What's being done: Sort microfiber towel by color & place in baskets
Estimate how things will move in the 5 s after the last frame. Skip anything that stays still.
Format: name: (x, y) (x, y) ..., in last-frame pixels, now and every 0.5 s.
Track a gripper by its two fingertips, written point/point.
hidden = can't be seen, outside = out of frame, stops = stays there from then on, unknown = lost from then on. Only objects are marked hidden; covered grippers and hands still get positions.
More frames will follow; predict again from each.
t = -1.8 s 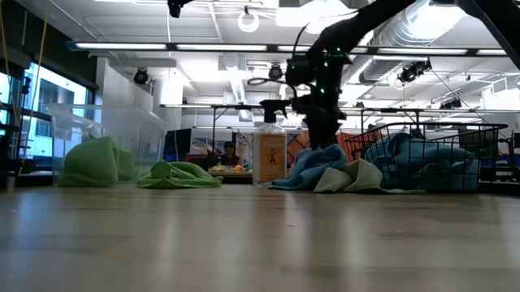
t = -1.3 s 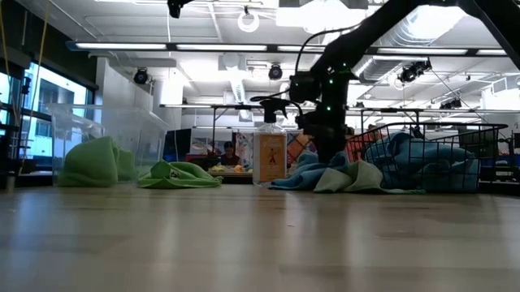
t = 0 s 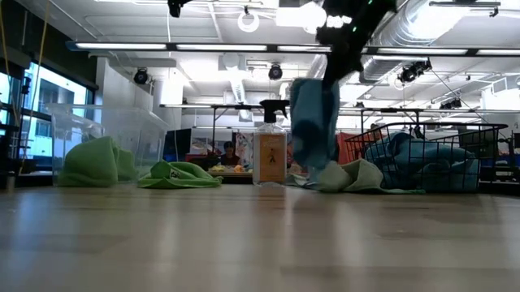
blue microfiber towel: (314, 128) (319, 84) (312, 67) (284, 32) (285, 37) (295, 47) (339, 78) (365, 89) (379, 87) (391, 94) (399, 117)
robot's right gripper: (323, 89)/(323, 89) (322, 38)/(322, 38) (312, 20)/(312, 20) outside outside outside (336, 44)/(336, 44) (384, 40)/(384, 40) (388, 15)/(388, 15) (405, 59)/(405, 59) (417, 117)/(417, 117)

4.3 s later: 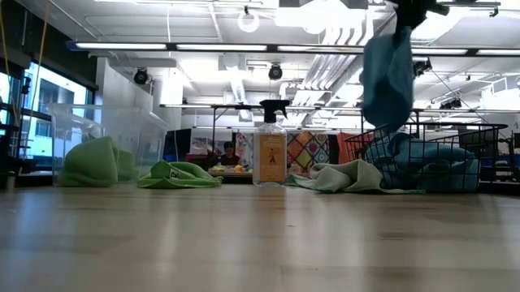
blue microfiber towel: (388, 85) (396, 108) (404, 131) (408, 147) (406, 155) (405, 161) (404, 159) (401, 154) stops
robot's right gripper: (396, 41)/(396, 41) (416, 97)/(416, 97) (416, 124)/(416, 124) (413, 142)/(413, 142) (410, 170)/(410, 170) (413, 177)/(413, 177) (413, 171)/(407, 173) (409, 145)/(404, 148) (377, 105)/(377, 108) (330, 37)/(332, 53) outside/(305, 7)

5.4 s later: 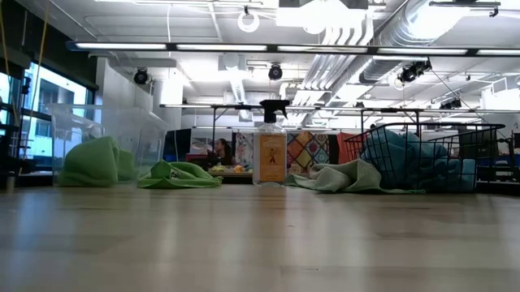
green microfiber towel: hidden hidden hidden hidden hidden hidden hidden hidden hidden (42, 44) (106, 39)
robot's right gripper: outside outside outside outside outside outside/(299, 18) stops

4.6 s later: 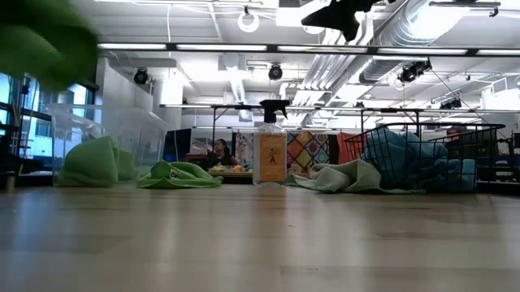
green microfiber towel: (42, 44) (121, 38) (200, 32) (237, 32) (211, 42) (185, 52) (151, 76) (113, 114) (106, 128) (100, 140) (99, 143)
robot's left gripper: outside outside outside outside outside outside (164, 23)/(164, 23) (123, 80)/(123, 80) (131, 107)/(131, 107) (114, 140)/(114, 140) (113, 145)/(112, 145)
robot's right gripper: (300, 0)/(301, 23) outside/(298, 12) outside outside outside outside outside outside outside stops

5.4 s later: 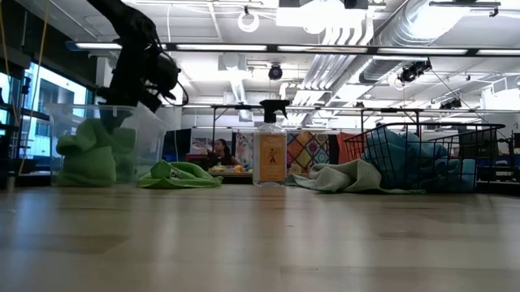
robot's left gripper: (110, 135)/(107, 135) (125, 111)/(126, 112) (185, 48)/(191, 36) outside outside outside outside stops
robot's right gripper: outside outside outside outside outside outside outside/(484, 20) outside outside outside outside

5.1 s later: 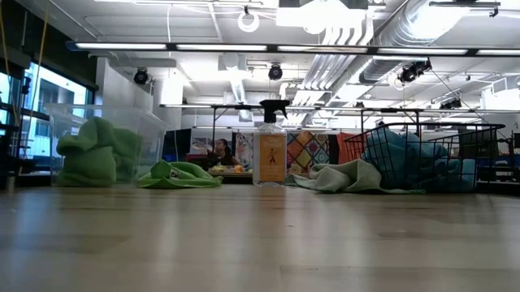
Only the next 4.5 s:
green microfiber towel: hidden (498, 54) (321, 11) (300, 8) (280, 5) (263, 2) hidden hidden hidden hidden

